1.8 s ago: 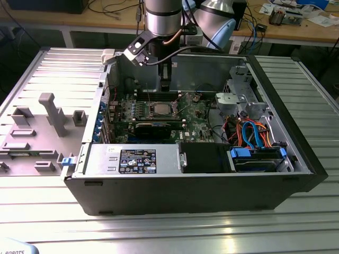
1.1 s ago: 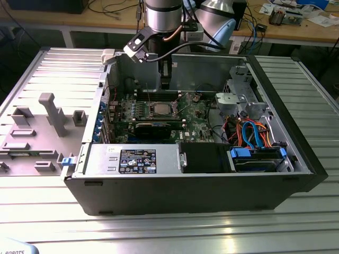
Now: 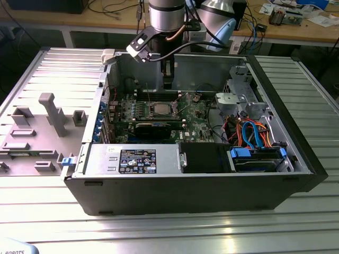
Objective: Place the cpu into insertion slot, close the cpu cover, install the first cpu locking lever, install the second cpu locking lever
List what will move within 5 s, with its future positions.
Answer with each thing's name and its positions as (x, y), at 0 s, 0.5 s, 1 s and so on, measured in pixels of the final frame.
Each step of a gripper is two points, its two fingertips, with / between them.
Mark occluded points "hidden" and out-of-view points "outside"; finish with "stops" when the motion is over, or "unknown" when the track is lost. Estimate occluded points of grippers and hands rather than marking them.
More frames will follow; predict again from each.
gripper: (167, 88)/(167, 88) (168, 88)/(168, 88) (169, 88)/(169, 88) (169, 88)/(169, 88) (170, 88)/(170, 88) (170, 88)/(170, 88) (170, 88)/(170, 88) (170, 88)/(170, 88) (172, 88)/(172, 88) (177, 88)/(177, 88) (184, 89)/(184, 89)

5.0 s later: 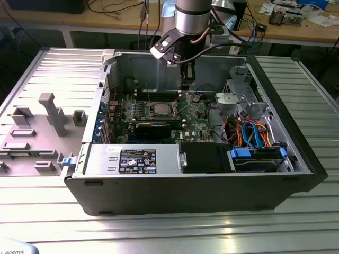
gripper: (184, 89)/(184, 89) (188, 92)/(188, 91) (192, 94)/(192, 94) (195, 95)/(195, 95) (196, 97)/(196, 97) stops

